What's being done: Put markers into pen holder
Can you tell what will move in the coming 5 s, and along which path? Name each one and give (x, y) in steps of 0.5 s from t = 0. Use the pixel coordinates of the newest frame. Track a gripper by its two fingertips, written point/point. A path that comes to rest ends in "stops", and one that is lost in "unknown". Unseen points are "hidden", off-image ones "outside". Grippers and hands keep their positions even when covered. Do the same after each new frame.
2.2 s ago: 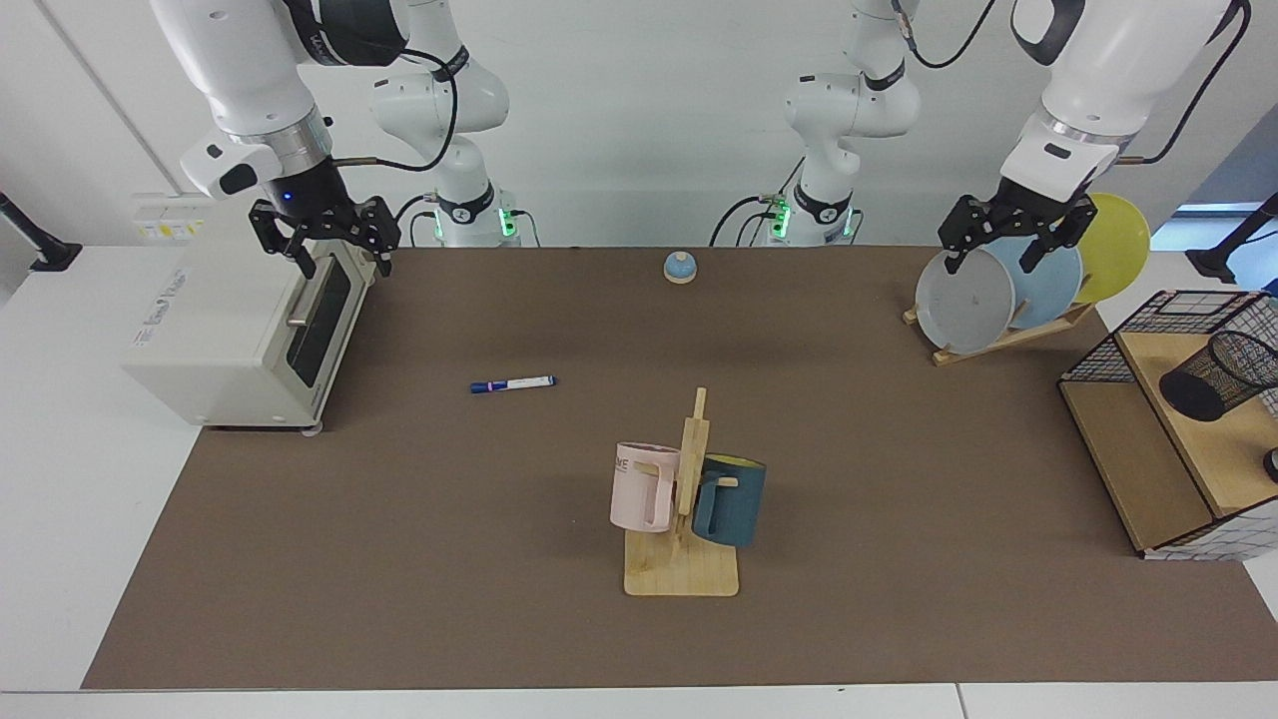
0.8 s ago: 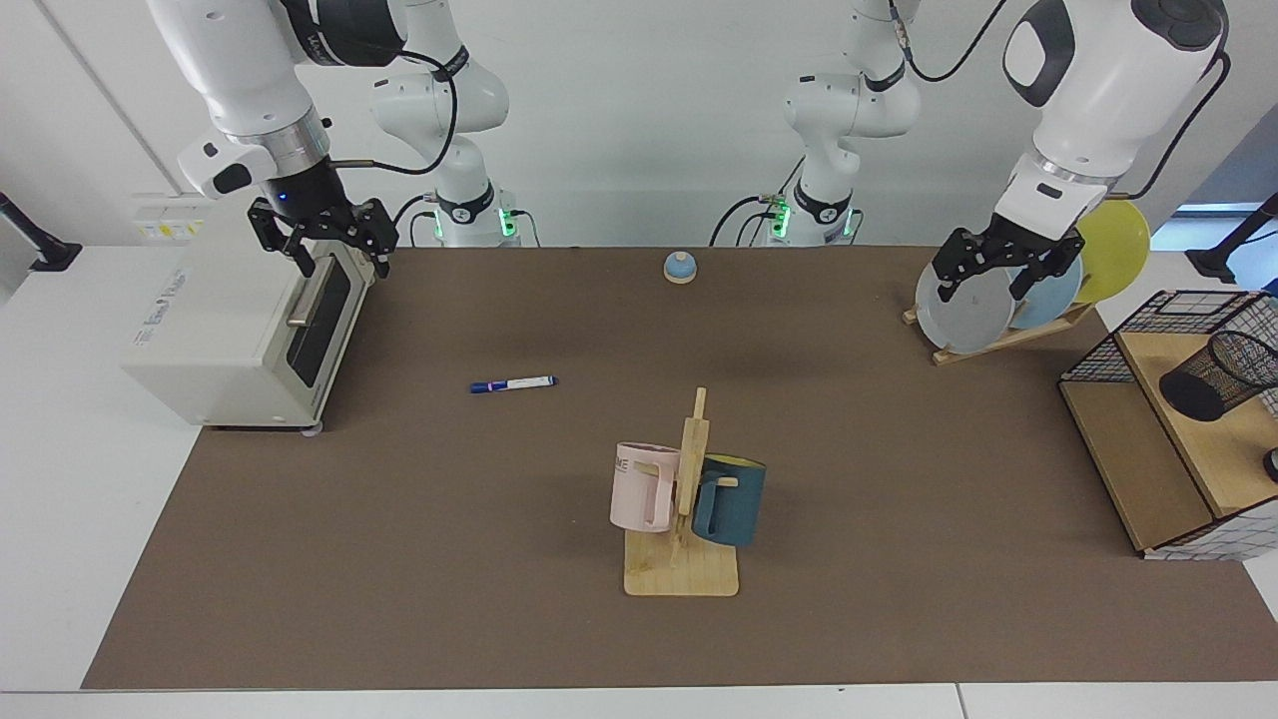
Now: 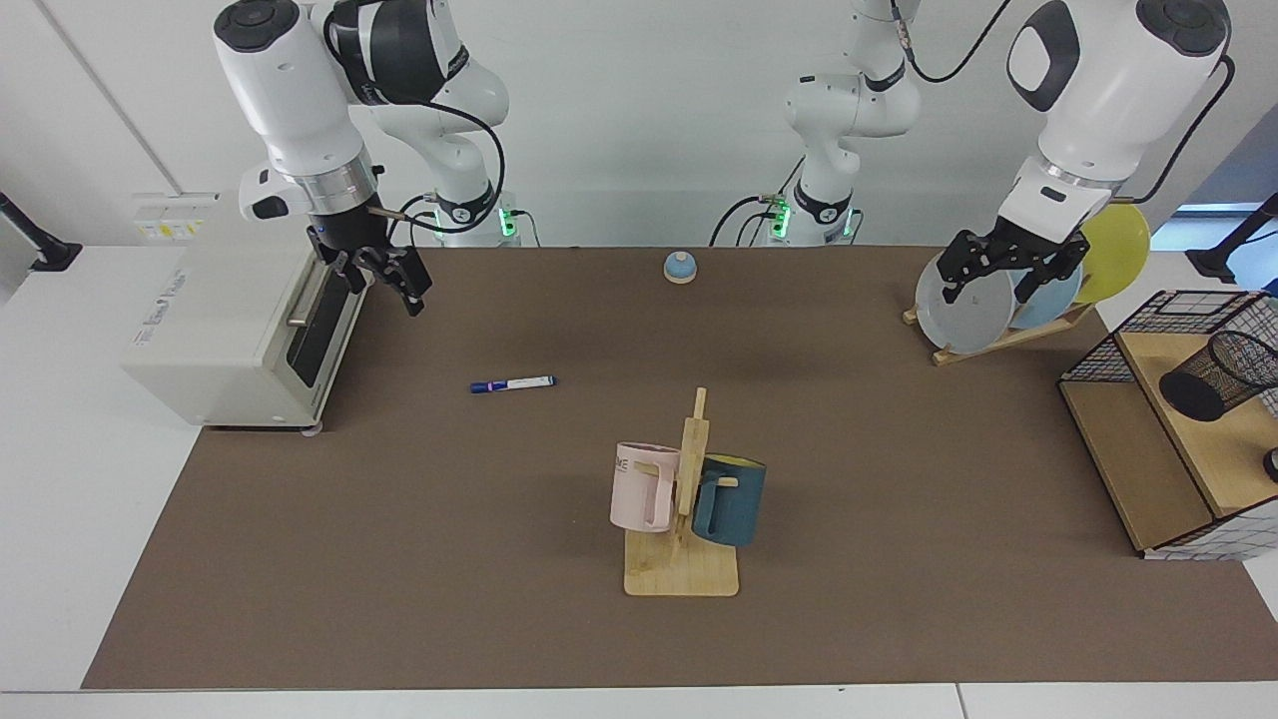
white marker with blue cap: (511, 383) (511, 383) (511, 383) (511, 383) (511, 383) (511, 383) (511, 383) (513, 381) (535, 366) (603, 337) (701, 310)
robot's left gripper: (951, 299)/(1018, 298) (941, 284)/(1007, 285) (935, 282)/(1002, 284) (936, 282)/(1003, 287) (929, 281)/(998, 288) (927, 272)/(997, 293) (931, 269)/(997, 300) (928, 268)/(991, 303) (927, 267)/(988, 304) (915, 265)/(968, 306) (864, 258)/(904, 304)
robot's right gripper: (393, 298)/(440, 323) (468, 339)/(489, 379) (486, 351)/(495, 395) (500, 357)/(499, 401) (497, 356)/(496, 399) (489, 356)/(489, 398) (491, 360)/(490, 401) (494, 379)/(495, 391) (511, 378)/(513, 384) (568, 350)/(571, 357) (681, 320)/(684, 327)

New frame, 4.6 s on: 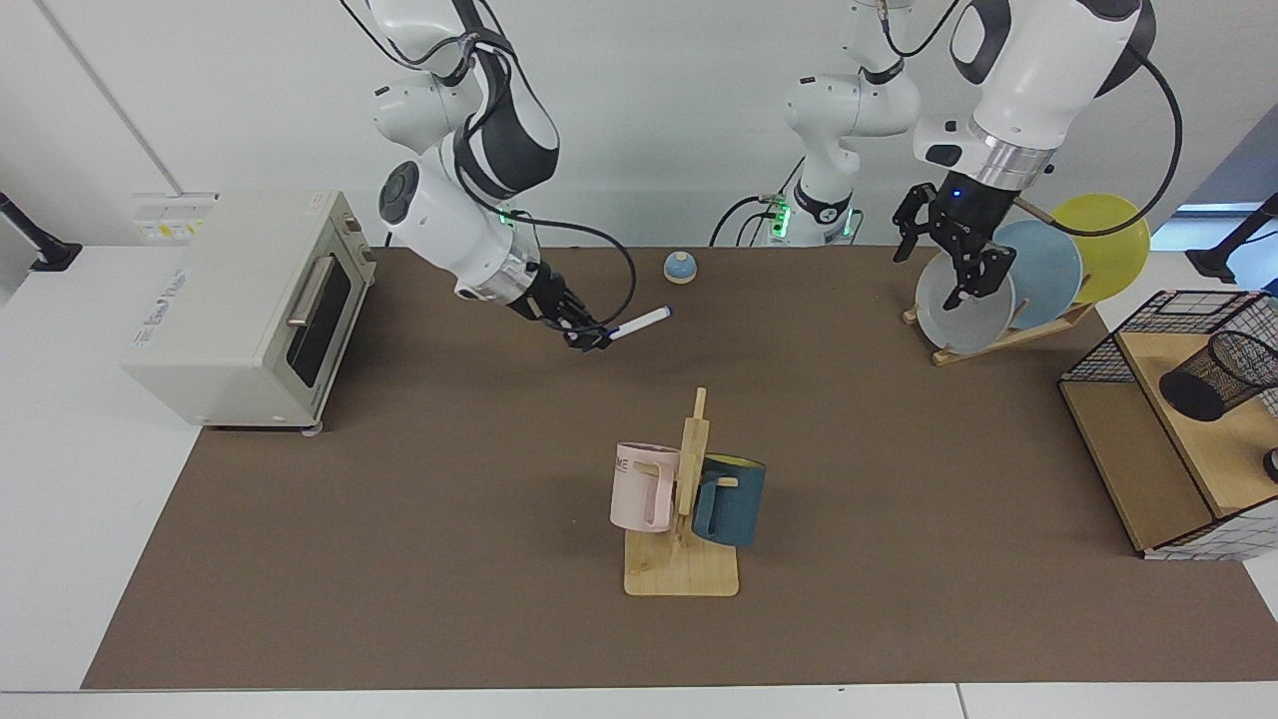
white marker with blue cap: (629, 328) (727, 304) (764, 293) (770, 290) (771, 290) (779, 291) (853, 301) (978, 295) (1124, 282) (1238, 284) (1268, 306)
robot's left gripper: (902, 263)/(949, 307) (844, 254)/(878, 301) (815, 265)/(834, 313) (792, 274)/(800, 300) (795, 283)/(798, 293) (826, 283)/(830, 292) (949, 290)/(954, 299) (1116, 261)/(1126, 269) (1217, 230)/(1228, 238) outside outside
robot's right gripper: (603, 338)/(606, 344) (704, 314)/(707, 321) (735, 304)/(737, 310) (744, 298)/(746, 305) (745, 298)/(747, 305) (702, 304)/(722, 330) (552, 343)/(598, 358) (389, 329)/(458, 330) (313, 279)/(384, 278) stops

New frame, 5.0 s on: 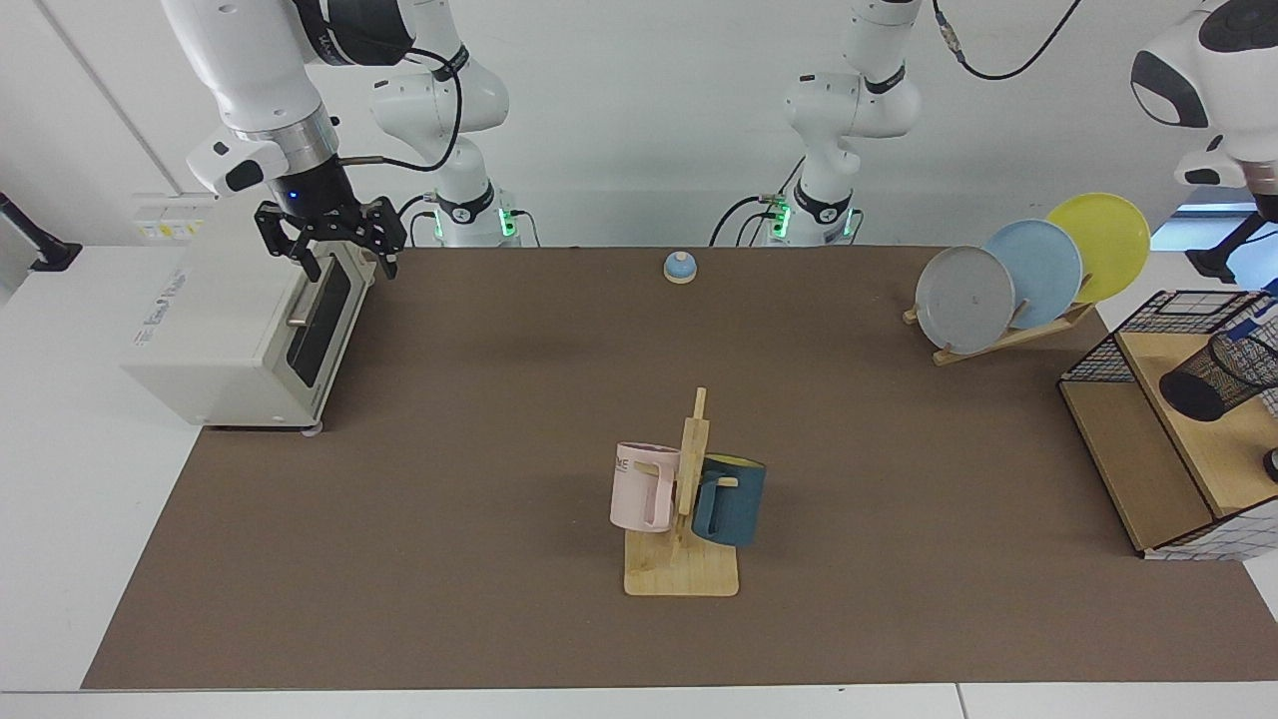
white marker with blue cap: (1268, 306) (1276, 343) (1260, 359) (1247, 368) stops
robot's left gripper: outside outside outside (1276, 323)/outside (1106, 353)/(1161, 402) (980, 367)/(1018, 419) (952, 358)/(991, 409) (924, 339)/(994, 372) (917, 319)/(987, 324) (912, 293)/(983, 294) (915, 280)/(986, 280)

